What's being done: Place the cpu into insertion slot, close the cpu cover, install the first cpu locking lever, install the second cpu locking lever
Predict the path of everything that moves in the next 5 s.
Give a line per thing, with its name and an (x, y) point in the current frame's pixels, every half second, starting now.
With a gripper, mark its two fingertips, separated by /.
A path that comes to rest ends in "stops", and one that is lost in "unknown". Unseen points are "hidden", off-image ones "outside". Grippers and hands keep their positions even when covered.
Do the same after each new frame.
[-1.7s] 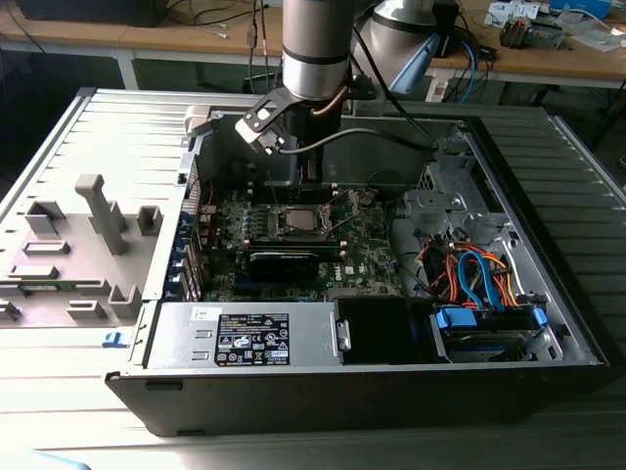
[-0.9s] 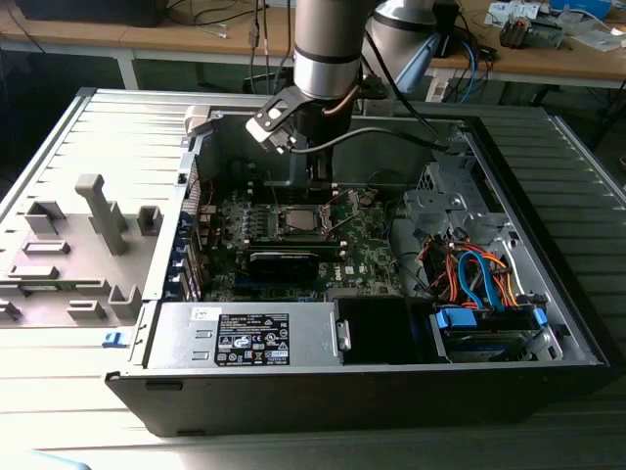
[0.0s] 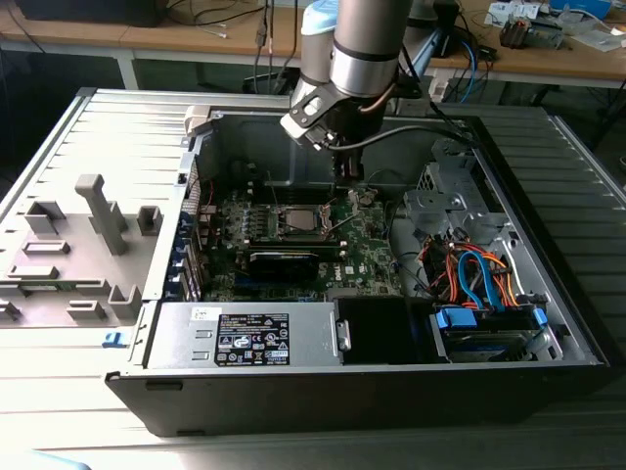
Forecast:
metal cpu socket cover: (341, 210) (341, 210) (341, 210) (341, 210) (341, 210) (330, 212) (318, 214) (306, 216) (304, 217) stops
gripper: (336, 196)/(336, 196) (351, 195)/(351, 195) (367, 195)/(367, 195) (375, 199)/(374, 199) (370, 204)/(370, 204) (357, 204)/(357, 204) (342, 203)/(342, 203) (325, 202)/(324, 202) (310, 206)/(310, 206) (298, 210)/(298, 210) (294, 216)/(294, 216)

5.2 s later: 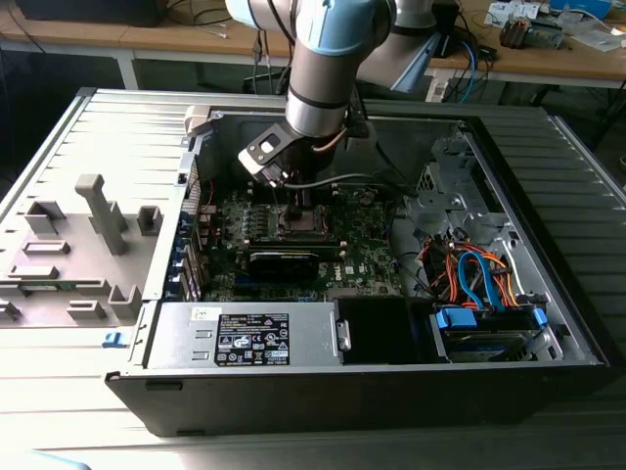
gripper: (294, 217)/(293, 217) (293, 219)/(293, 218) (296, 216)/(296, 216) (302, 211)/(302, 210) (305, 203)/(305, 203) (306, 195)/(306, 195) (312, 196)/(312, 195) stops

